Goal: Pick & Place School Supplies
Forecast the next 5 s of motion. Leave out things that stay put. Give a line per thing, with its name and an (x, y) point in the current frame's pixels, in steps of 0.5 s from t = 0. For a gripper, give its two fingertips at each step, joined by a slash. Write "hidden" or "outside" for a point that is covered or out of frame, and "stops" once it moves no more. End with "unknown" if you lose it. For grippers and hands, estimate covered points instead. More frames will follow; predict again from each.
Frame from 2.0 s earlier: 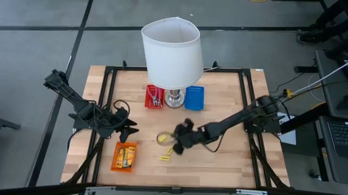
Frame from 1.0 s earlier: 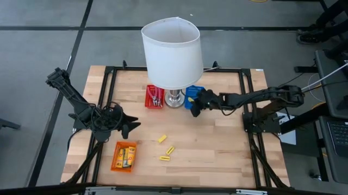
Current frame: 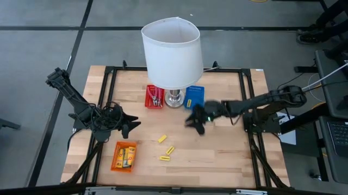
small yellow clip: (170, 151) (170, 151) (170, 151) (170, 151) (170, 149) (170, 143) (171, 136) (178, 113) hidden hidden hidden
robot's left gripper: (138, 118)/(141, 123) (138, 120)/(141, 125) (138, 124)/(140, 128) (138, 125)/(140, 130) (138, 125)/(140, 129) (138, 124)/(140, 128) (138, 122)/(141, 127) (139, 121)/(141, 125) stops
robot's right gripper: (184, 125)/(185, 121) (181, 146)/(180, 144) (168, 150)/(166, 145) (173, 153)/(169, 146) (173, 152)/(170, 146) (171, 149)/(170, 146) (172, 143)/(172, 140) (182, 112)/(184, 109) (196, 98)/(198, 96) (195, 97)/(198, 92) (181, 136)/(182, 128)

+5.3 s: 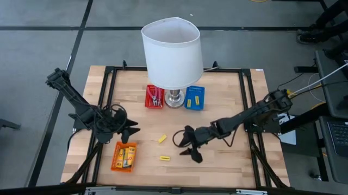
small yellow clip: (164, 158) (164, 158) (164, 158) (164, 158) (164, 158) (166, 151) (172, 132) (187, 108) (195, 94) hidden hidden
robot's left gripper: (138, 124)/(140, 129) (142, 135)/(142, 142) (137, 141)/(137, 148) (137, 148)/(137, 155) (138, 148)/(137, 155) (138, 148)/(138, 155) (139, 144)/(139, 151) (139, 142)/(140, 149) stops
robot's right gripper: (180, 153)/(179, 146) (165, 163)/(165, 157) (164, 162)/(165, 155) (165, 160)/(167, 152) (167, 163)/(168, 155) (167, 156)/(167, 154) (176, 136)/(177, 134) (190, 107)/(191, 105) (198, 95)/(200, 94) (196, 97)/(201, 93) (171, 133)/(173, 126)

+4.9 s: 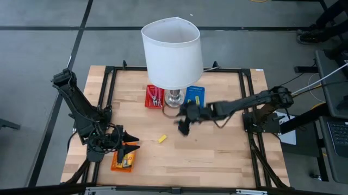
small yellow clip: (162, 139) (162, 139) (162, 139) (163, 140) (162, 140) (161, 140) (161, 141) (171, 128) (184, 110) (194, 97) (194, 102)
robot's left gripper: (139, 140)/(140, 147) (139, 141)/(140, 147) (139, 143)/(139, 150) (138, 145)/(139, 151) (138, 145)/(139, 151) (138, 145)/(139, 151) (138, 145)/(139, 151) (139, 148)/(139, 155) (141, 151)/(142, 157) (142, 149)/(142, 156) (147, 139)/(147, 146)
robot's right gripper: (175, 120)/(179, 114) (168, 149)/(167, 143) (162, 146)/(160, 141) (163, 143)/(161, 136) (164, 143)/(162, 135) (164, 142)/(163, 137) (164, 143)/(164, 140) (166, 143)/(168, 140) (187, 106)/(190, 104) (194, 100)/(196, 97) (193, 98)/(197, 94)

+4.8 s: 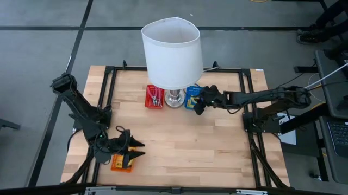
robot's left gripper: (145, 147)/(145, 154) (149, 129)/(149, 137) (150, 114)/(150, 121) (144, 110)/(144, 117) (139, 103)/(139, 110) stops
robot's right gripper: (195, 99)/(197, 96) (191, 98)/(194, 94) (193, 105)/(196, 101) (195, 110)/(198, 106) (197, 112)/(200, 108) (209, 131)/(212, 127) (200, 121)/(203, 117) (203, 120)/(203, 115) (210, 118)/(210, 112) (219, 113)/(219, 108) (220, 115)/(219, 112)

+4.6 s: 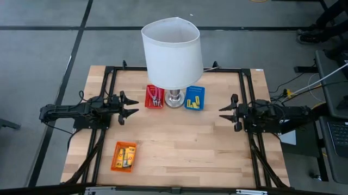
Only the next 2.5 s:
robot's right gripper: (219, 115)/(219, 110) (219, 114)/(219, 111) (219, 108)/(219, 105) stops

